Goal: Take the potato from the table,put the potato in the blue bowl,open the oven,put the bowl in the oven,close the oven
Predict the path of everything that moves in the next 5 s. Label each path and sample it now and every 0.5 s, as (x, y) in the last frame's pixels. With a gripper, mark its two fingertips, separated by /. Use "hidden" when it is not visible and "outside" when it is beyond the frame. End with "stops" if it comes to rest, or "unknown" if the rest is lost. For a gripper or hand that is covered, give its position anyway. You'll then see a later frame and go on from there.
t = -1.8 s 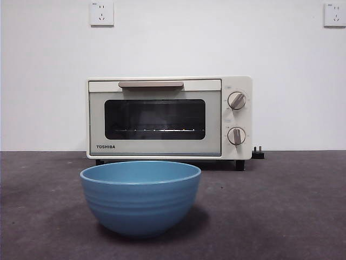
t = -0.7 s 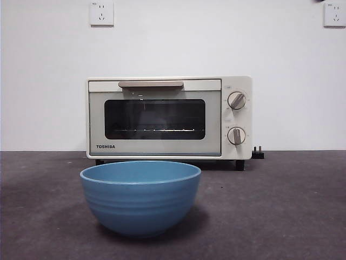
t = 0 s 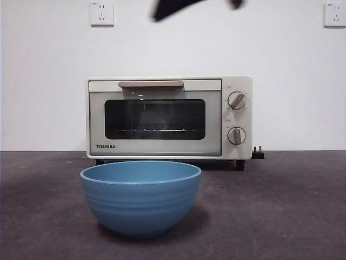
brown potato: hidden hidden hidden hidden hidden hidden hidden (62, 56) (127, 93) (140, 135) (141, 173)
right gripper: (153, 18)/(156, 21) (43, 31)/(47, 34) outside outside outside outside outside (41, 49)/(97, 56) (110, 90)/(165, 87) (121, 136)/(173, 133) (122, 173)/(174, 167)

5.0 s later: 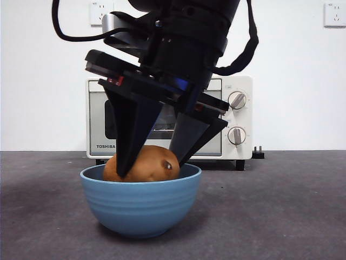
brown potato: (141, 173) (147, 182) (150, 188) stops
oven door with glass window: (155, 118) (155, 118) (155, 118) (155, 118) (155, 118) (153, 118) (149, 127) (145, 142) (145, 142) (143, 154) (142, 161)
left gripper: outside outside outside (133, 55)/(135, 52) (137, 79)/(140, 77) (132, 85)/(135, 83) (123, 113)/(127, 110) (105, 148)/(110, 146) (105, 149)/(109, 147) (90, 135)/(94, 133) (51, 84)/(56, 81)
right gripper: (122, 177)/(174, 170) (115, 84)/(180, 104) (111, 26)/(183, 63) outside outside outside outside outside outside outside outside

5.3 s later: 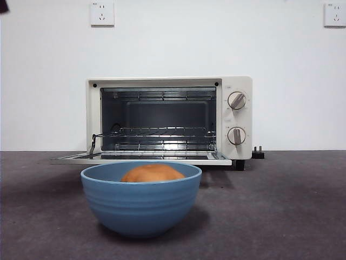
brown potato: (151, 190) (151, 190) (151, 190) (151, 189) (159, 185) hidden hidden (165, 106) hidden hidden hidden
blue bowl: (141, 198) (141, 198) (141, 198) (143, 197) (144, 167) (132, 94) (148, 103) (166, 109) (176, 114) (176, 118) (175, 118)
right gripper: outside (181, 113)/(229, 129) (178, 155)/(221, 165) (186, 181)/(210, 187) (191, 163)/(196, 166) (167, 99)/(170, 102) (172, 105)/(176, 108) (184, 109)/(187, 112) (191, 110)/(196, 115) (189, 111)/(197, 116) (188, 107)/(196, 113)

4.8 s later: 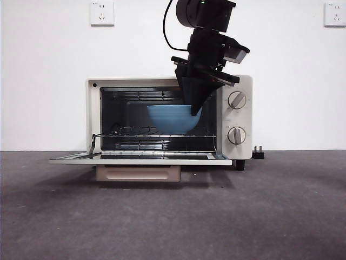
oven door with glass window: (142, 161) (142, 161) (142, 161) (142, 161) (142, 161) (142, 161) (142, 161) (142, 161) (144, 155) (149, 135) (155, 118)
left gripper: outside outside outside outside (30, 49)/(37, 46) (47, 132)/(53, 130) (35, 169)/(38, 166) (49, 174)/(52, 171) (60, 170)/(64, 168) (74, 137)/(76, 135) (93, 82)/(94, 80)
right gripper: (188, 110)/(194, 115) (188, 103)/(199, 109) (185, 48)/(193, 52) outside outside outside outside outside outside outside outside

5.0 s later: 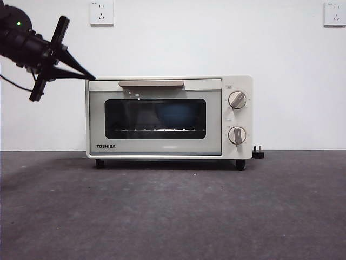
left gripper: (94, 80)/(95, 78) (94, 57)/(96, 55) outside outside outside outside outside outside outside outside outside

